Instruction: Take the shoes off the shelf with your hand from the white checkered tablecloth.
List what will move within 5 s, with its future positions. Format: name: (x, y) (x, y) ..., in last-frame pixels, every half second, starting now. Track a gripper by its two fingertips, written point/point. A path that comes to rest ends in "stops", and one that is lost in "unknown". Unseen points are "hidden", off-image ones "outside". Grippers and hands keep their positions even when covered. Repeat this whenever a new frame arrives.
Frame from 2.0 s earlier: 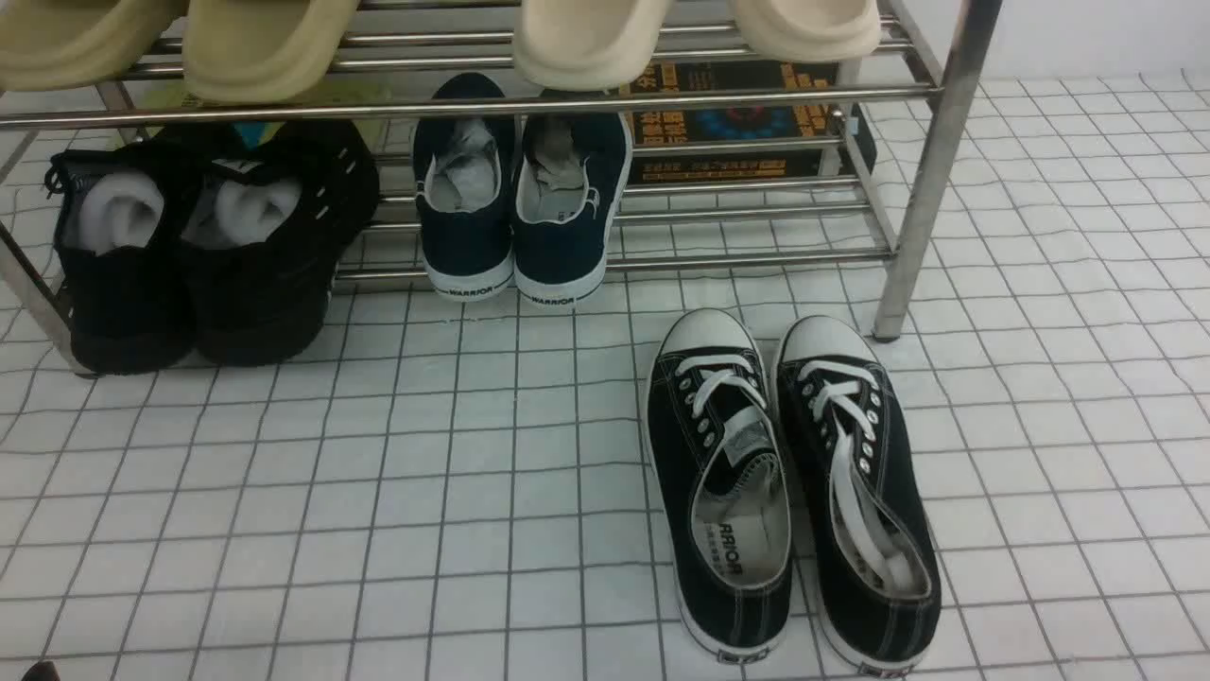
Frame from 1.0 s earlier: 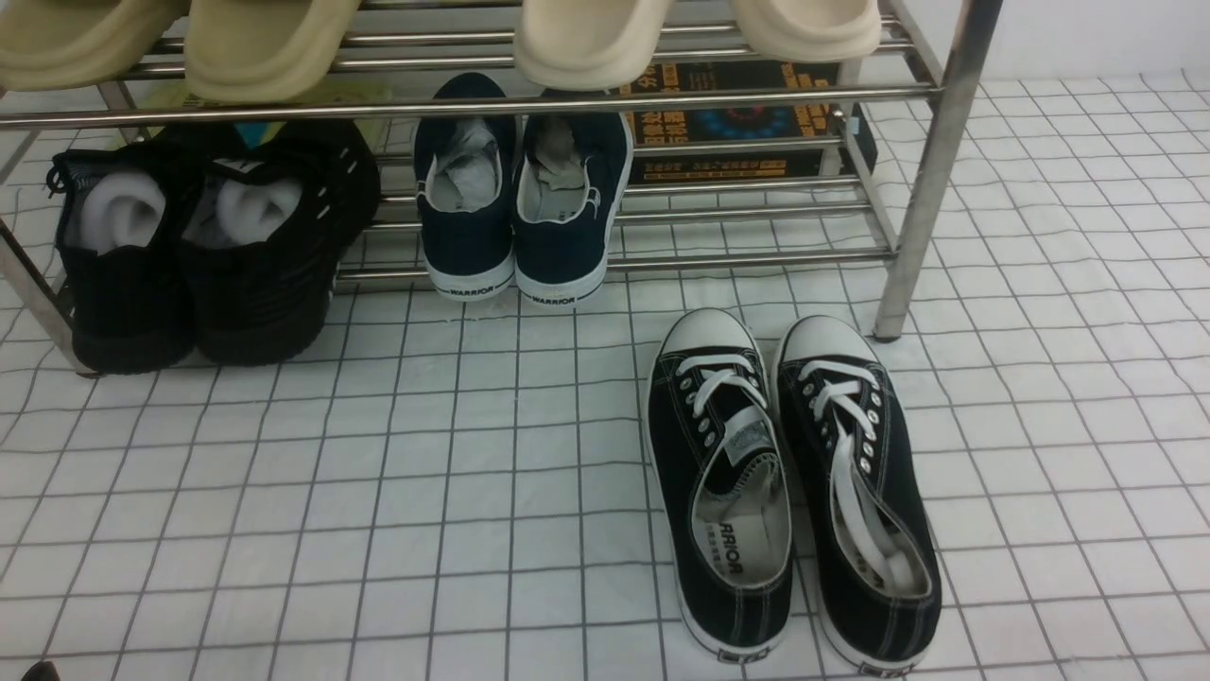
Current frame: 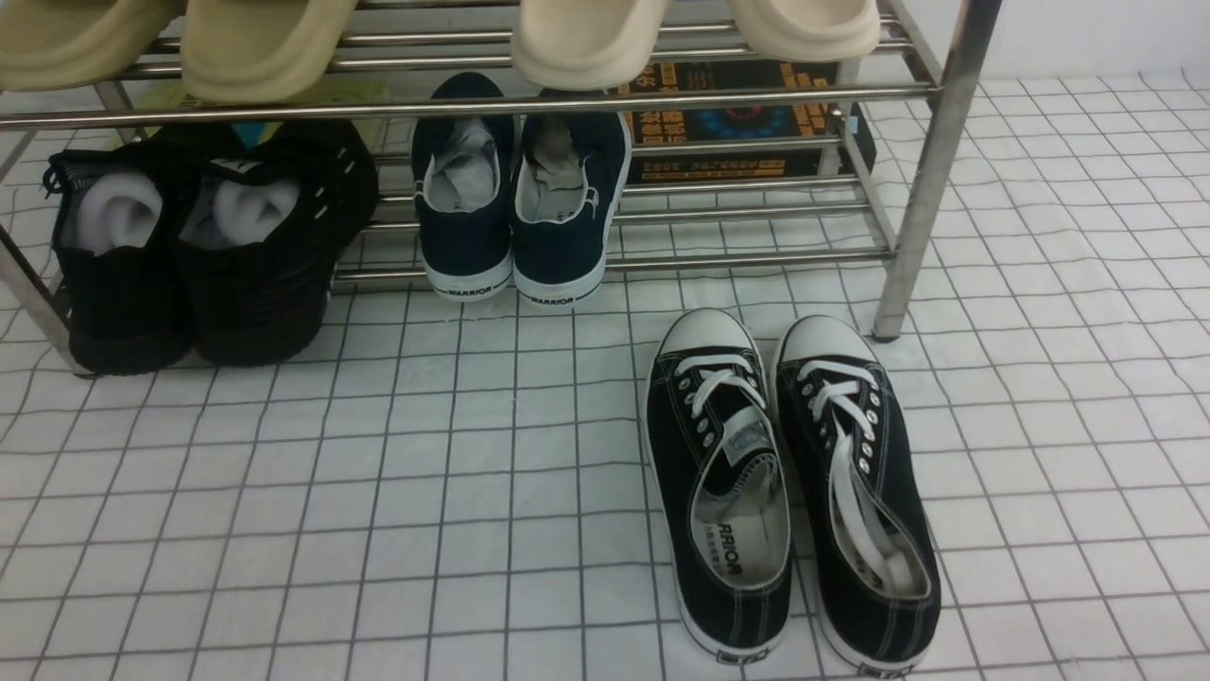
black knit sneaker: (136, 252) (136, 252) (136, 252) (136, 252) (136, 252) (136, 267) (134, 343) (131, 433) (129, 524) stops
robot's left gripper: outside outside outside/(33, 149) outside/(53, 217) (21, 279)/(99, 225) (81, 323)/(94, 314) outside outside outside/(36, 545) (64, 321)/(126, 284) (165, 254)/(217, 224)

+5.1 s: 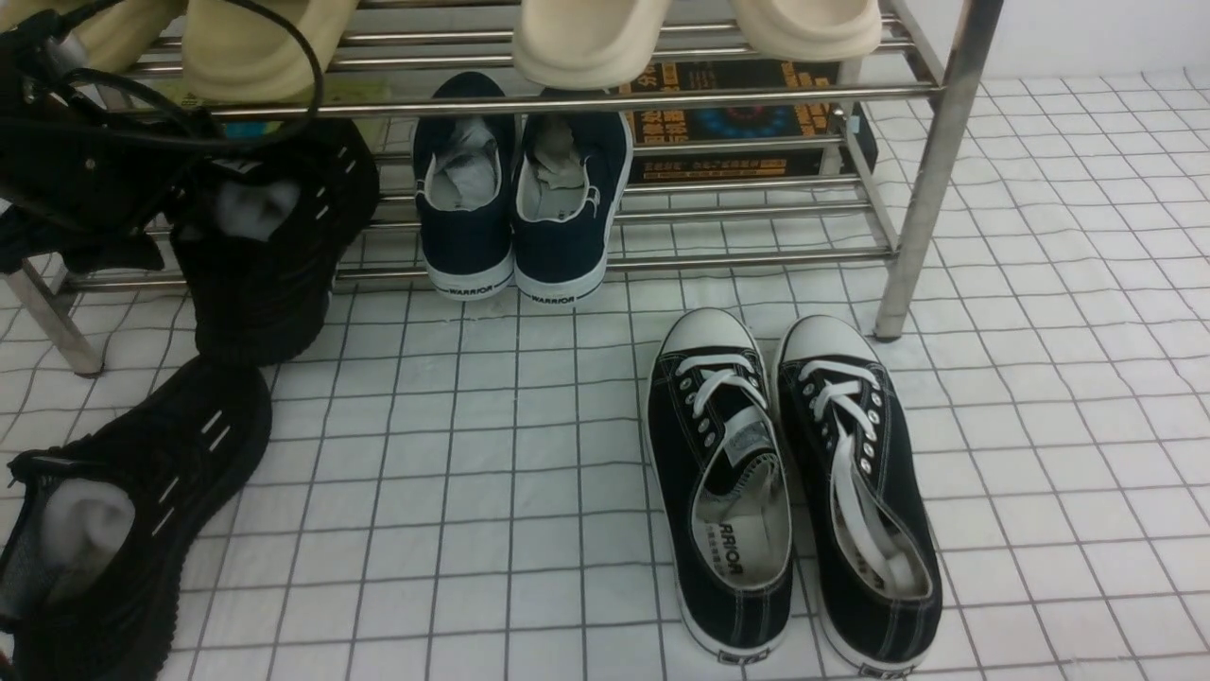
black knit sneaker: (272, 238) (272, 238) (276, 244) (247, 307) (254, 416) (277, 488) (289, 520) stops
robot's left gripper: (170, 252)/(221, 221) (164, 222)/(214, 191) (205, 287)/(221, 279) (133, 272)/(136, 271) (154, 498)/(157, 497) (195, 512)/(202, 506) (158, 498)/(219, 456) outside (29, 544)/(29, 544) (29, 602)/(33, 602) (21, 664)/(27, 663)

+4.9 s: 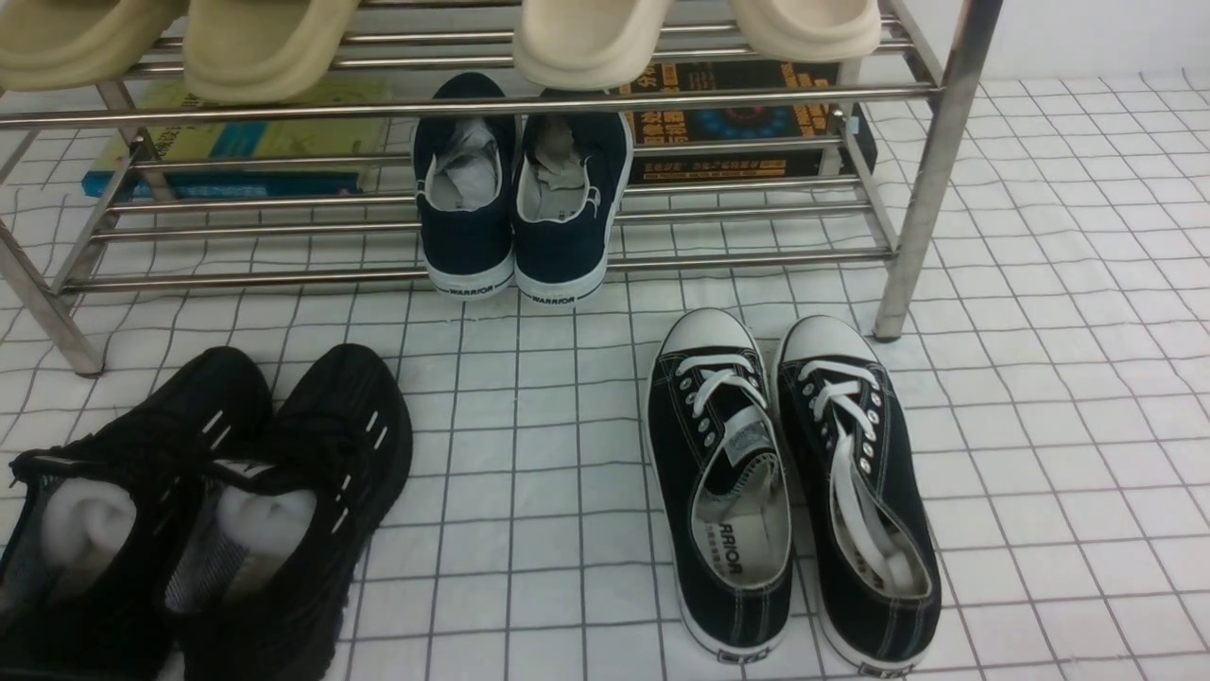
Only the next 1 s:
robot's left gripper: (20, 642)/(25, 641) outside outside

